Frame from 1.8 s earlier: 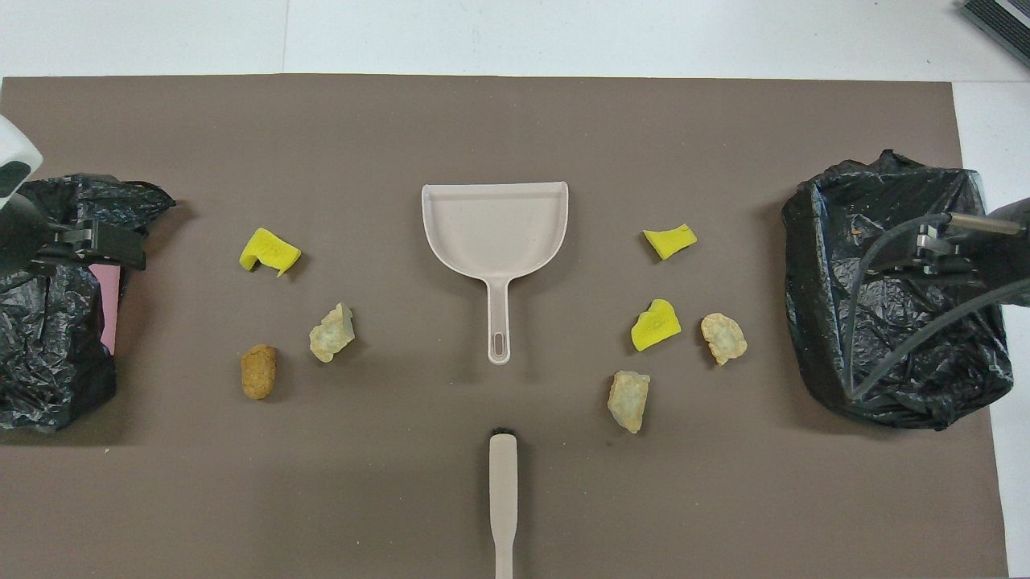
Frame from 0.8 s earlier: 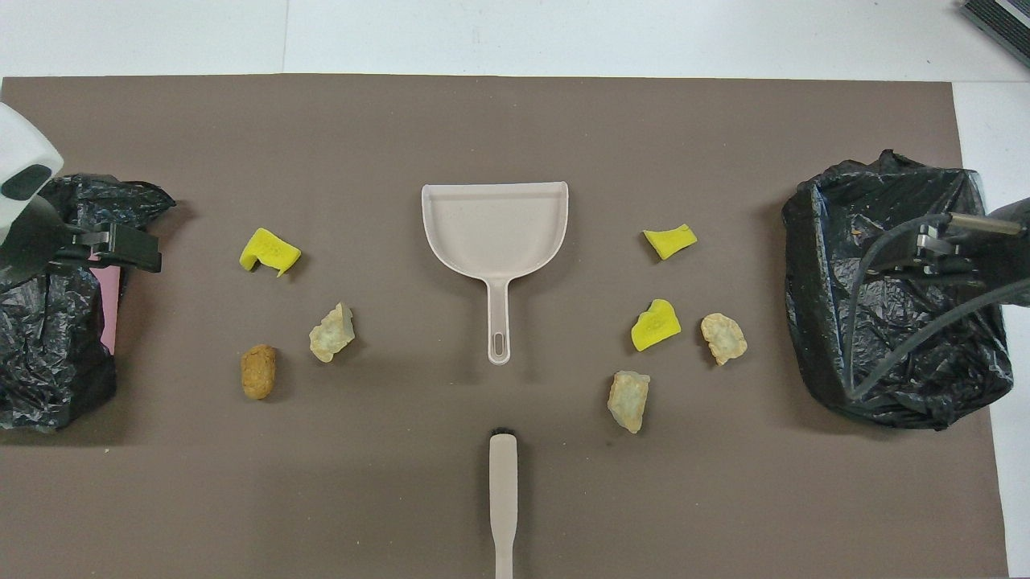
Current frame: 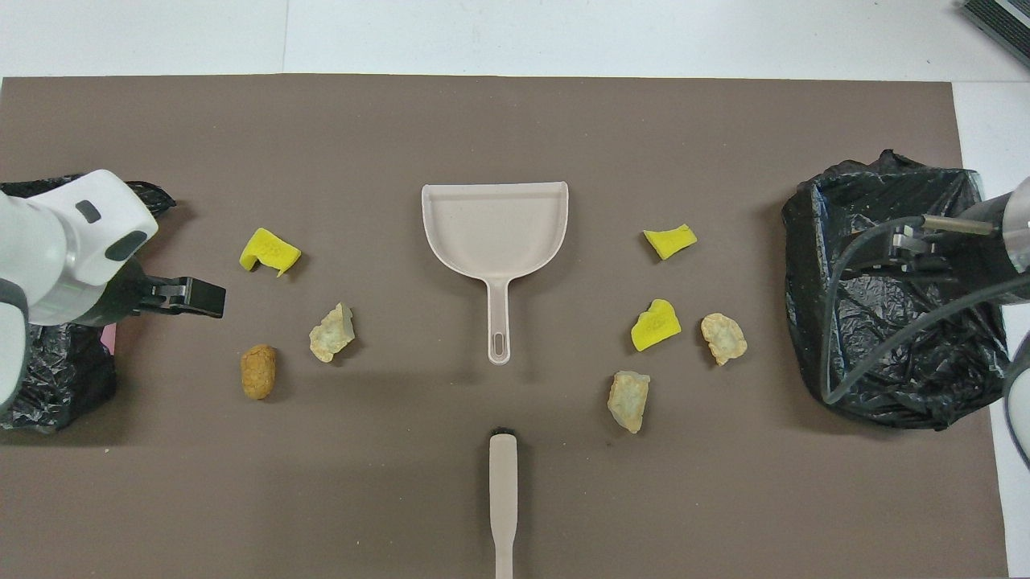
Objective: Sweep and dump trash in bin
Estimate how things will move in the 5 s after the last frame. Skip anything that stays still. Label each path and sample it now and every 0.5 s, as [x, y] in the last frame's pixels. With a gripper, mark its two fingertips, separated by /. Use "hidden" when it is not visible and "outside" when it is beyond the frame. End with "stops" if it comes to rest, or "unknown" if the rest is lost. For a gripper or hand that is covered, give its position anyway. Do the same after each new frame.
beige dustpan: [496, 251] [496, 251] [496, 251] [496, 251] [496, 251] [496, 251] [496, 249] [493, 238] [490, 232] [503, 250] [517, 269]
beige hand brush: [504, 528] [504, 528] [504, 528] [504, 528] [504, 528] [504, 528] [504, 528] [503, 528] [501, 528] [499, 528] [470, 498]
robot's left gripper: [216, 306]/[138, 305] [329, 375]/[263, 361] [441, 456]/[379, 438] [523, 550]/[461, 534] [527, 570]/[467, 559] [523, 572]/[475, 564] [516, 572]/[483, 568] [510, 572]/[493, 570] [512, 571]/[488, 568] [508, 570]/[490, 568] [487, 547]/[470, 548]
robot's right gripper: [941, 287]/[846, 270] [847, 260]/[760, 252] [685, 267]/[608, 260] [606, 277]/[537, 272] [547, 292]/[484, 291] [530, 315]/[469, 316] [518, 326]/[482, 328] [511, 312]/[490, 313] [549, 301]/[531, 311] [587, 290]/[576, 307] [607, 285]/[601, 305]

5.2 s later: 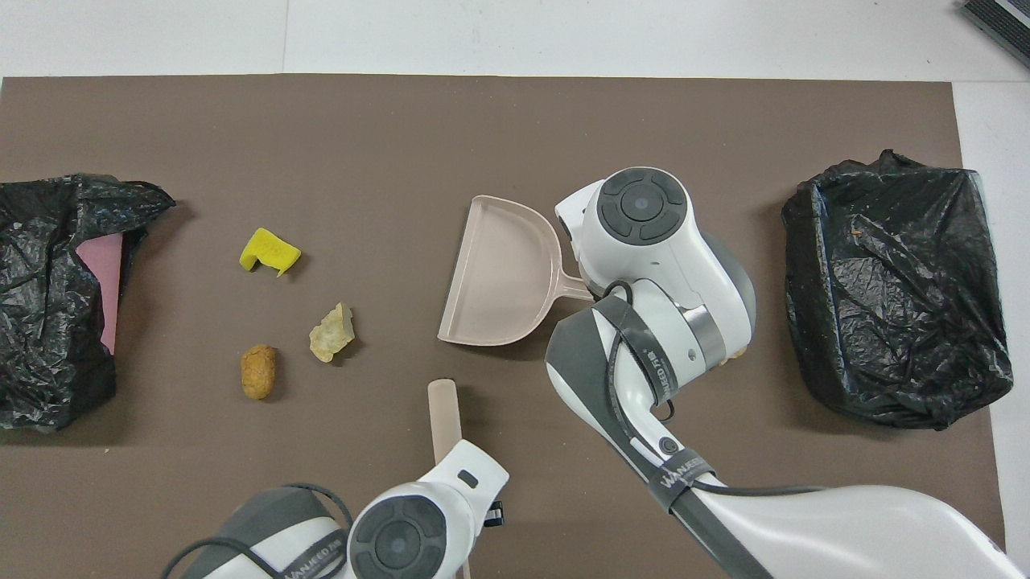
beige dustpan: [521, 277] [526, 280] [530, 291] [532, 303] [534, 315] [536, 328] stops
beige hand brush: [452, 481] [332, 418] [254, 417] [264, 427] [331, 394] [411, 377] [468, 382] [381, 346] [259, 299] [214, 294] [313, 316]
notched yellow sponge piece: [270, 251] [270, 251] [270, 251] [270, 251] [270, 251] [270, 251] [270, 251] [270, 251] [270, 251] [283, 250] [358, 259]
pale dumpling-like scrap: [332, 333] [332, 333] [332, 333] [339, 329] [376, 313] [451, 287] [474, 281] [478, 280] [478, 281] [478, 281] [487, 284]
brown nugget: [259, 372] hidden [259, 372] [280, 361] [343, 335] [435, 321] [511, 336] [528, 341] stops
robot's left gripper: [468, 516]/[450, 518] [359, 425]/[343, 432] [257, 438]/[240, 448] [286, 454]/[270, 463] [342, 412]/[327, 418] [434, 406]/[418, 409] [494, 418]/[477, 417] [416, 366]/[400, 369] [283, 322]/[266, 326] [216, 322]/[200, 325] [328, 343]/[313, 342]
robot's right gripper: [610, 285]/[605, 305] [614, 283]/[610, 303] [616, 285]/[615, 305] [618, 287]/[618, 307] [621, 294]/[623, 314] stops

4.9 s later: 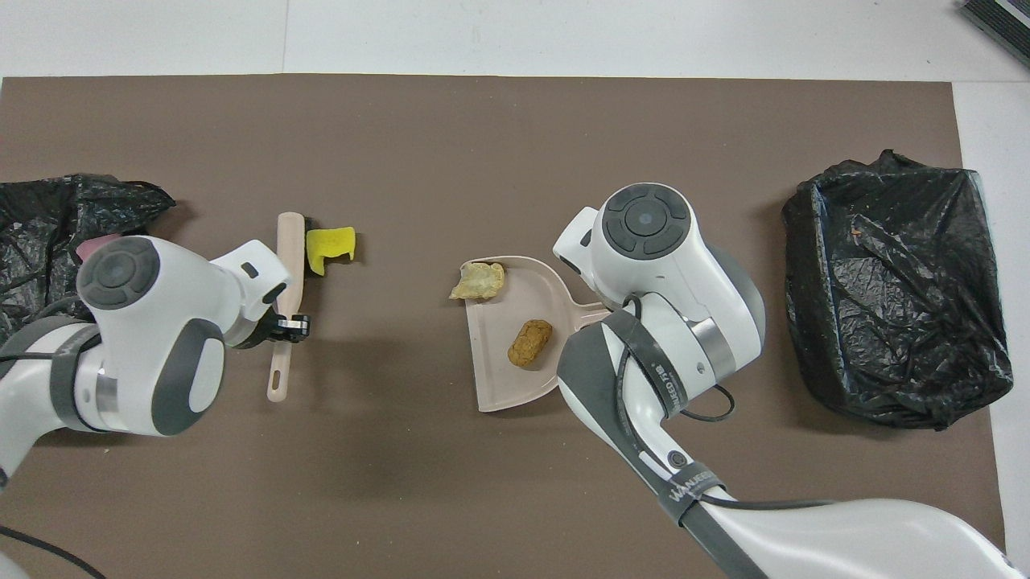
beige dustpan: [536, 328] [536, 328] [536, 328] [543, 320] [613, 280] [711, 251] [827, 255] [915, 271] [963, 280] [979, 285] [980, 278]
beige hand brush: [286, 304] [421, 363] [471, 394] [427, 373] [423, 420] [430, 461] stops
notched yellow sponge piece: [330, 248] [468, 305] [515, 334] [524, 331] [590, 293] [682, 264] [791, 268] [873, 286] [893, 310] [871, 334] [871, 335]
pale dumpling-like scrap: [478, 281] [521, 293] [541, 304] [551, 299] [621, 261] [718, 233] [828, 235] [908, 249] [917, 272] [878, 296] [879, 292]
brown nugget: [530, 343] [531, 343] [538, 367] [543, 364] [608, 330] [700, 307] [810, 312] [898, 327] [930, 343] [912, 358] [912, 357]
robot's left gripper: [296, 333]/[280, 333] [429, 390]/[414, 388] [486, 430]/[470, 428] [437, 393]/[421, 395] [431, 446]/[414, 449] [448, 493]/[432, 497] [463, 481]/[417, 491] [446, 404]/[383, 415] [341, 321]/[272, 329] [210, 279]/[130, 277] [181, 264]/[99, 264]
robot's right gripper: [624, 299]/[627, 319] [624, 299]/[627, 319] [624, 298]/[627, 318] [629, 294]/[632, 314] [694, 258]/[694, 280] [822, 234]/[822, 258] [958, 240]/[959, 265] outside outside outside outside

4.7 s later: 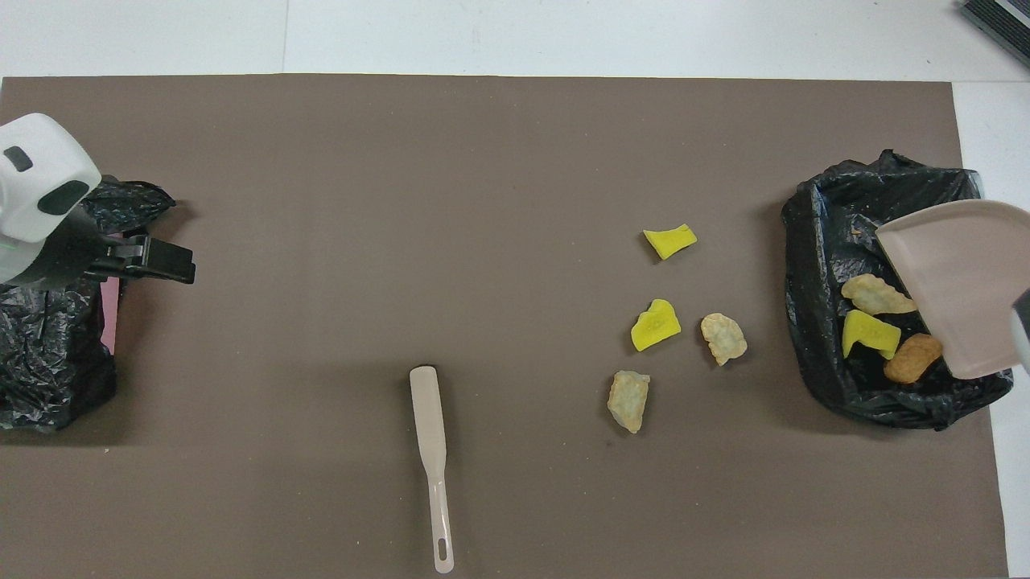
beige dustpan: [983, 285] [978, 274] [972, 262] [827, 217] [638, 204] [543, 207] [474, 221] [437, 247] stops
robot's left gripper: [186, 271]/[104, 270] [181, 264]/[98, 263] [181, 264]/[99, 263] [181, 264]/[99, 263] [181, 265]/[99, 264] [182, 266]/[100, 265] [187, 266]/[105, 265] [190, 267]/[108, 265] [191, 268]/[109, 264] [199, 260]/[119, 255] [280, 248]/[206, 236]
robot's right gripper: outside outside outside [967, 214]/[961, 242] [721, 256]/[705, 275] [604, 283]/[581, 291] [492, 302]/[470, 305] [451, 322]/[431, 323] [444, 325]/[422, 324] [457, 323]/[406, 322] [492, 369]/[424, 372]

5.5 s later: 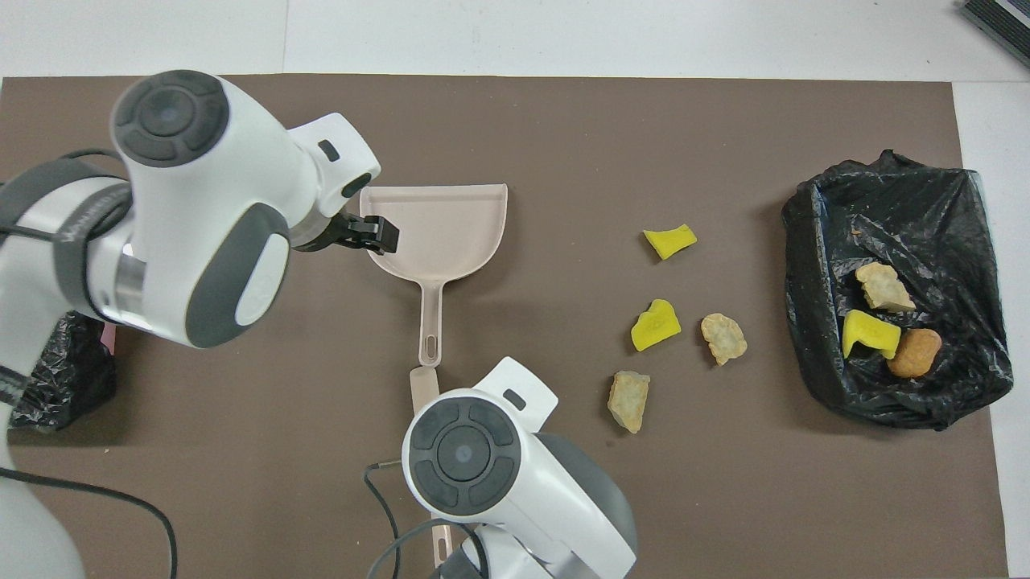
beige dustpan: [433, 253] [433, 253] [433, 253] [432, 246] [405, 215] [369, 204] [356, 242] [354, 296] [420, 350] [447, 371] [455, 375]
beige hand brush: [433, 465] [433, 465] [433, 465] [435, 465] [460, 462] [553, 435] [658, 396] [739, 365] [752, 358] [747, 369] [727, 380]
robot's left gripper: [383, 245]/[314, 235] [451, 295]/[391, 290] [460, 317]/[406, 315] [440, 327]/[420, 327] [417, 295]/[395, 294] [322, 295]/[299, 288] [282, 308]/[265, 292] [244, 334]/[240, 313] [323, 366]/[324, 344] [361, 399]/[359, 378] [363, 402]/[360, 381]
robot's right gripper: [512, 449]/[441, 455] [495, 513]/[428, 524] [477, 522]/[427, 531] [458, 531]/[440, 534] [466, 531]/[448, 534] [568, 509]/[549, 511] [683, 466]/[663, 466] [755, 435]/[734, 434] [773, 423]/[753, 422] [763, 430]/[744, 429] [754, 437]/[735, 435]

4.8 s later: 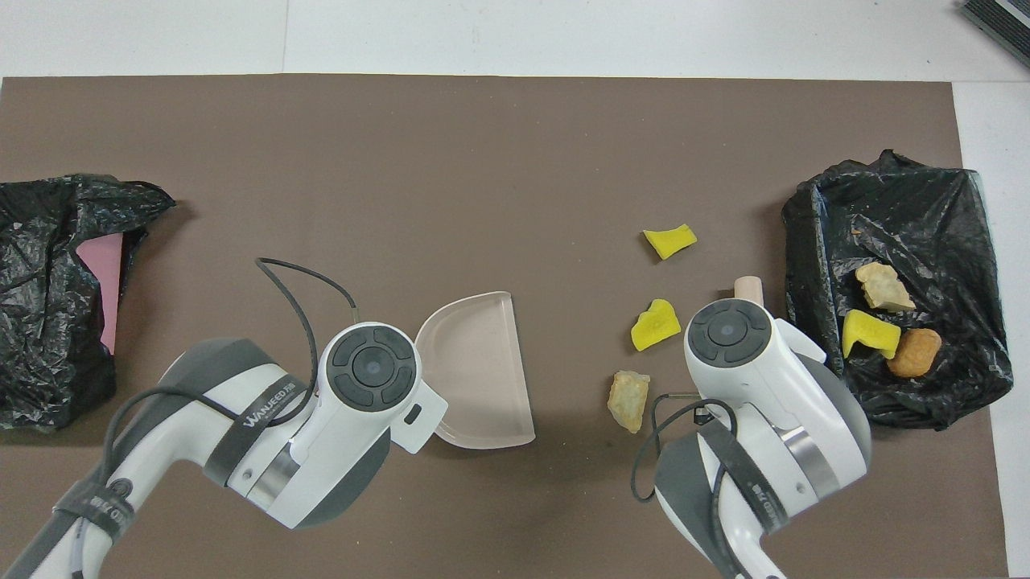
beige dustpan: [455, 375] [455, 375] [455, 375] [451, 371] [445, 365] [446, 373] [452, 383] [451, 386] [453, 383] [453, 364] [449, 352]
beige hand brush: [745, 376] [692, 386] [615, 404] [554, 423] [557, 425] [612, 448] [630, 463] [584, 457] [542, 443] [523, 432] [550, 420]
heart-shaped yellow sponge piece: [655, 325] [645, 323] [569, 322] [505, 322] [490, 318] [493, 324] [499, 334] [498, 338] [502, 334] [499, 314] [489, 301]
pale dumpling-like scrap: hidden hidden [583, 367] [530, 385] [511, 392] [506, 402] [509, 413] [503, 419] [491, 412] [479, 392] [471, 381]
pale dumpling-like scrap: [629, 400] [629, 400] hidden hidden hidden hidden [571, 419] [547, 417] [518, 409] [503, 394] [500, 382]
robot's right gripper: [765, 434]/[746, 433] [705, 446]/[687, 445] [628, 467]/[610, 467] [567, 493]/[549, 495] [569, 495]/[551, 497] [632, 531]/[613, 529] [637, 536]/[619, 532] [581, 530]/[564, 526] [544, 516]/[526, 512] [521, 504]/[504, 501] [555, 498]/[537, 498]

